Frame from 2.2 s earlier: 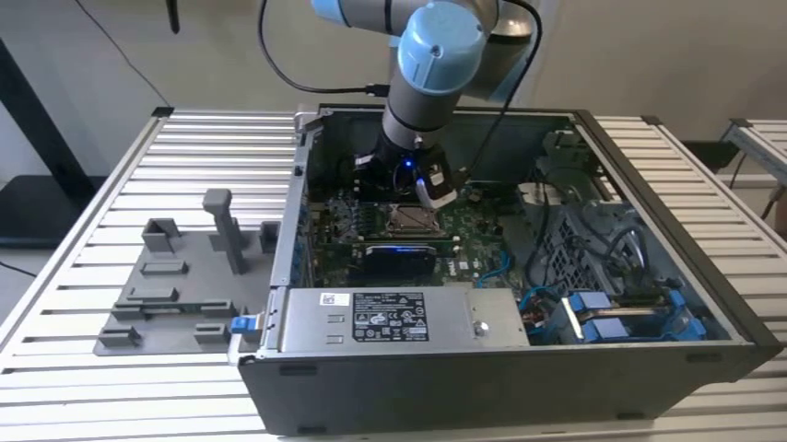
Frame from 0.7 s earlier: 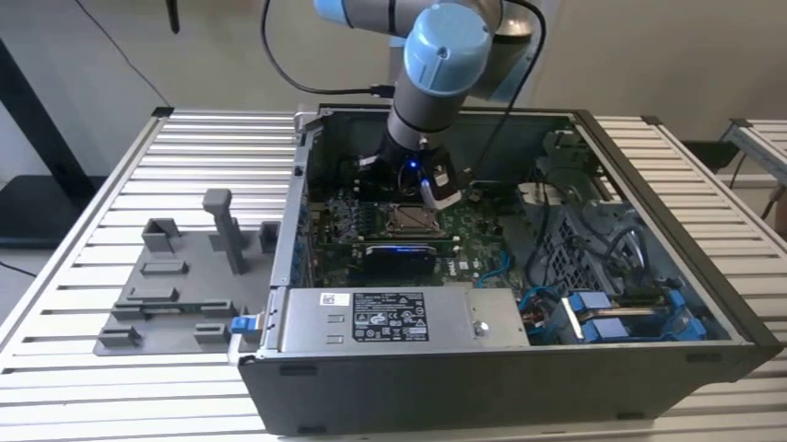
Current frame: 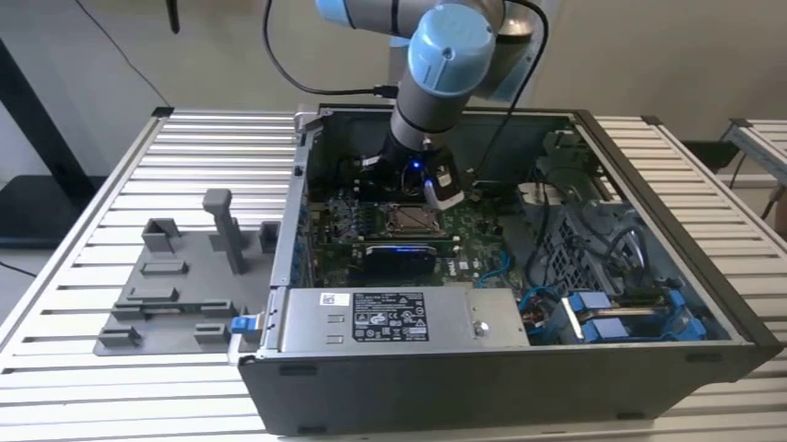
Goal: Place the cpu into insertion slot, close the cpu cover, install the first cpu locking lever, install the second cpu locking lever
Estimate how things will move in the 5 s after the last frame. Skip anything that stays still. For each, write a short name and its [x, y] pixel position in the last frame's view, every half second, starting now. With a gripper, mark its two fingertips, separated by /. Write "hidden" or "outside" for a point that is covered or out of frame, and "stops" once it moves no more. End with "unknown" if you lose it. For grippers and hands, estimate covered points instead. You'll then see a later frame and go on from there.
gripper: [393, 198]/[393, 198] [395, 199]/[394, 199] [397, 199]/[397, 199] [399, 200]/[399, 200] [402, 200]/[401, 200] [404, 200]/[404, 200] [406, 201]/[406, 201] [409, 201]/[408, 201] stops

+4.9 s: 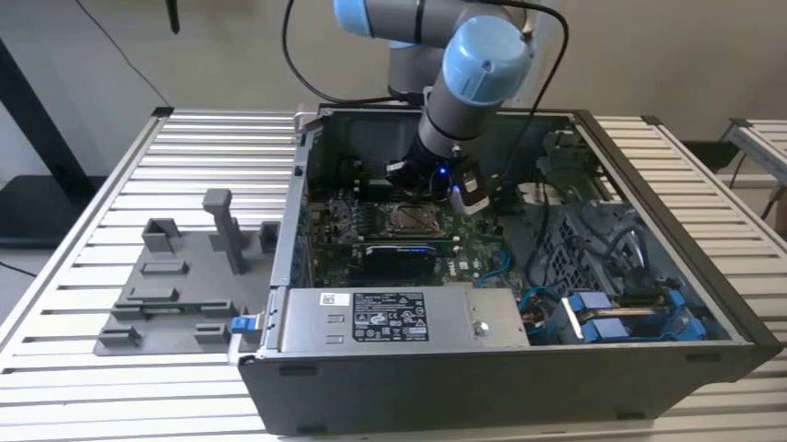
gripper: [413, 203]/[413, 203] [415, 203]/[414, 203] [416, 204]/[415, 204] [416, 203]/[415, 203] [416, 202]/[415, 202] [415, 199]/[415, 199] [416, 192]/[415, 192] [415, 185]/[415, 185] [409, 185]/[409, 185] [401, 186]/[400, 186] [394, 187]/[394, 187]

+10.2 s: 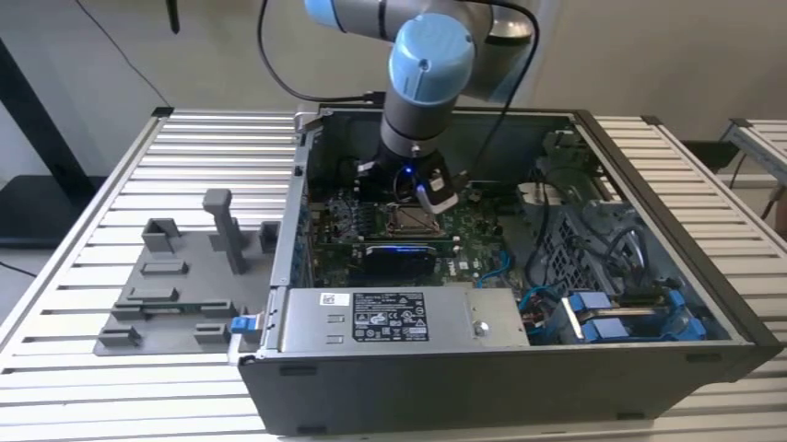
gripper: [391, 200]/[391, 200] [394, 201]/[393, 201] [396, 201]/[396, 201] [399, 201]/[398, 201] [402, 201]/[401, 201] [405, 201]/[404, 201] [408, 201]/[408, 201] [409, 201]/[409, 201] [406, 198]/[406, 198] [395, 198]/[394, 198] [393, 198]/[393, 198]

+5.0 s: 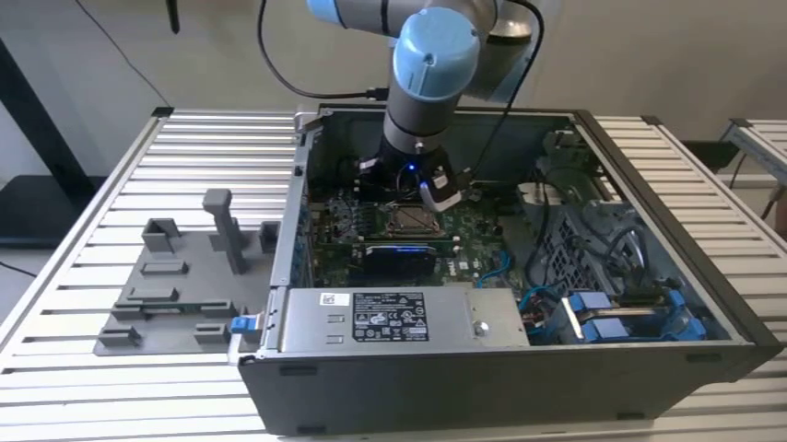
gripper: [393, 198]/[393, 198] [392, 199]/[392, 199] [393, 199]/[392, 199] [395, 199]/[394, 199] [397, 199]/[397, 199] [400, 200]/[400, 200] [403, 200]/[402, 200] [406, 201]/[406, 201] [409, 201]/[409, 201] stops

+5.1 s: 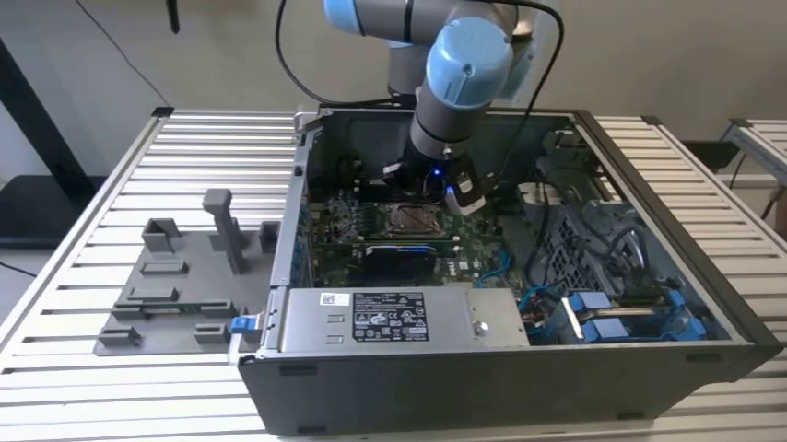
gripper: [414, 202]/[413, 202] [416, 202]/[415, 202] [417, 203]/[417, 203] [418, 203]/[418, 203] [418, 203]/[418, 203] [418, 204]/[418, 204] [418, 200]/[418, 200] [418, 198]/[418, 198] [419, 189]/[419, 189] [420, 184]/[419, 184] [421, 191]/[420, 191]

